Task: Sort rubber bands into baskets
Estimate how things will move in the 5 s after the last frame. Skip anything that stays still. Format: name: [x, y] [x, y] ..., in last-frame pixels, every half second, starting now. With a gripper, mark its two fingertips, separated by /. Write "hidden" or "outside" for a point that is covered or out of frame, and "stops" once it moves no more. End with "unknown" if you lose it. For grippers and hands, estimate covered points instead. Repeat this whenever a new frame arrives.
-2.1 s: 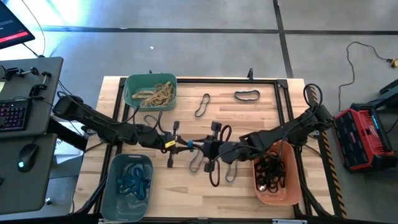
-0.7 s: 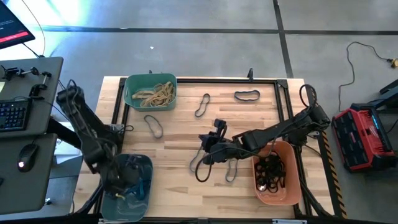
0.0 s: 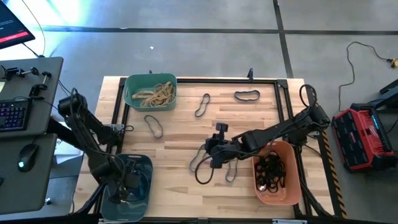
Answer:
blue rubber band: [232, 170] [232, 170] [232, 170] [232, 170] [229, 166] hidden [201, 154] [200, 153] [187, 156] [174, 159] [160, 166]
robot's left gripper: [131, 184]/[130, 187] [136, 183]/[134, 189] [144, 191]/[144, 192] [153, 187]/[153, 187] [171, 179]/[171, 179] [184, 161]/[184, 162] [196, 153]/[195, 159] [202, 150]/[200, 158] [202, 156]/[201, 158] [193, 152]/[193, 152] [160, 162]/[160, 163]
robot's right gripper: [206, 145]/[206, 140] [221, 150]/[223, 141] [230, 152]/[230, 143] [234, 153]/[234, 147] [225, 146]/[225, 146] [212, 146]/[212, 146] [202, 147]/[202, 147] [200, 146]/[200, 146] [200, 147]/[200, 147] [203, 152]/[204, 145] [213, 143]/[213, 143]

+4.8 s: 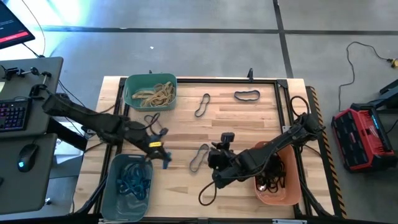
blue rubber band: [167, 161] [151, 175] [136, 189] [133, 195] [134, 190] [137, 188] stops
robot's left gripper: [172, 160]/[172, 161] [143, 170]/[143, 170] [133, 179]/[133, 179] [130, 187]/[130, 187] [126, 187]/[124, 194] [137, 177]/[135, 187] [159, 144]/[159, 152] [163, 131]/[163, 138] [160, 130]/[161, 137] [159, 136]/[159, 138] [167, 137]/[167, 137]

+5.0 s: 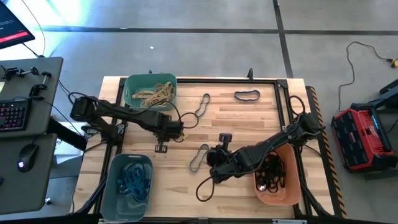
blue rubber band: hidden hidden [149, 164] [145, 173] [139, 186] [137, 190] [137, 189] [135, 185] stops
blue rubber band: [203, 105] [203, 105] [203, 105] [203, 105] [203, 105] [203, 105] [203, 105] [203, 105] [203, 105] [202, 108] [197, 124]
robot's left gripper: [167, 137]/[167, 137] [167, 144]/[167, 144] [145, 168]/[145, 168] [128, 177]/[128, 177] [130, 187]/[130, 187] [130, 186]/[129, 190] [143, 184]/[141, 190] [161, 177]/[161, 177] [167, 171]/[167, 171] [177, 161]/[177, 161] [180, 143]/[180, 143]
robot's right gripper: [212, 148]/[212, 148] [199, 150]/[199, 150] [199, 147]/[199, 147] [199, 147]/[199, 147] [199, 147]/[199, 147] [197, 145]/[197, 145] [197, 133]/[197, 133] [200, 119]/[201, 118] [198, 119]/[200, 114] [199, 119]/[199, 118] [192, 128]/[192, 128]

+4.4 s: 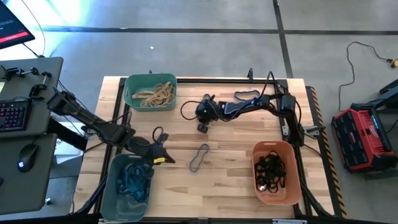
blue rubber band: [203, 105] [198, 121] [193, 137] [188, 151] [187, 152] [185, 148] [168, 161] [138, 187] [137, 186] [139, 185] [141, 183]
robot's left gripper: [175, 162]/[175, 162] [180, 145]/[180, 145] [183, 147]/[183, 149] [189, 145]/[188, 152] [189, 151]/[189, 153] [189, 143]/[189, 143] [172, 156]/[172, 156] [144, 182]/[144, 182] [141, 177]/[141, 177] [135, 179]/[135, 182] [134, 176]/[133, 181]
robot's right gripper: [199, 119]/[199, 117] [193, 126]/[193, 126] [188, 143]/[188, 143] [187, 152]/[187, 152] [186, 153]/[186, 153] [187, 160]/[188, 154] [192, 154]/[193, 148] [193, 152]/[193, 147] [194, 149]/[195, 144] [193, 143]/[195, 138] [199, 138]/[201, 132]

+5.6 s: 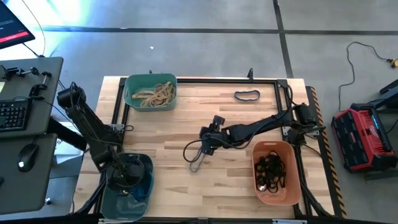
blue rubber band: [146, 182] [147, 183] [147, 183] [142, 181] [141, 180] hidden hidden hidden [140, 178] [138, 177] [137, 175]
robot's left gripper: [141, 183]/[141, 183] [131, 183]/[131, 183] [140, 182]/[140, 182] [135, 174]/[135, 174] [136, 173]/[136, 173] [156, 170]/[156, 170] [152, 171]/[152, 171] [146, 170]/[146, 170] [149, 173]/[149, 173] [153, 171]/[153, 171] [166, 167]/[166, 167]
robot's right gripper: [203, 134]/[205, 129] [204, 134]/[206, 129] [204, 134]/[206, 129] [204, 134]/[206, 129] [204, 134]/[206, 129] [204, 134]/[206, 129] [205, 134]/[207, 129] [206, 134]/[208, 129] [215, 121]/[217, 117] [221, 101]/[223, 99] [226, 97]/[226, 97]

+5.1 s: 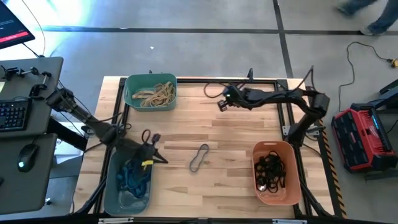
blue rubber band: hidden hidden hidden hidden hidden [195, 126] [174, 136] [152, 147] [135, 156] [134, 159] [132, 161]
robot's left gripper: [168, 163]/[168, 163] [176, 156]/[176, 156] [176, 152]/[176, 152] [166, 140]/[166, 140] [162, 134]/[162, 134] [152, 123]/[152, 123] [150, 127]/[150, 127] [146, 126]/[146, 126] stops
robot's right gripper: [227, 98]/[227, 98] [233, 99]/[236, 98] [232, 98]/[236, 96] [232, 100]/[232, 100] [219, 105]/[219, 104] [194, 126]/[194, 126] [159, 153]/[159, 153] [139, 164]/[139, 164] [137, 157]/[137, 157] [134, 163]/[134, 163] [136, 160]/[136, 160]

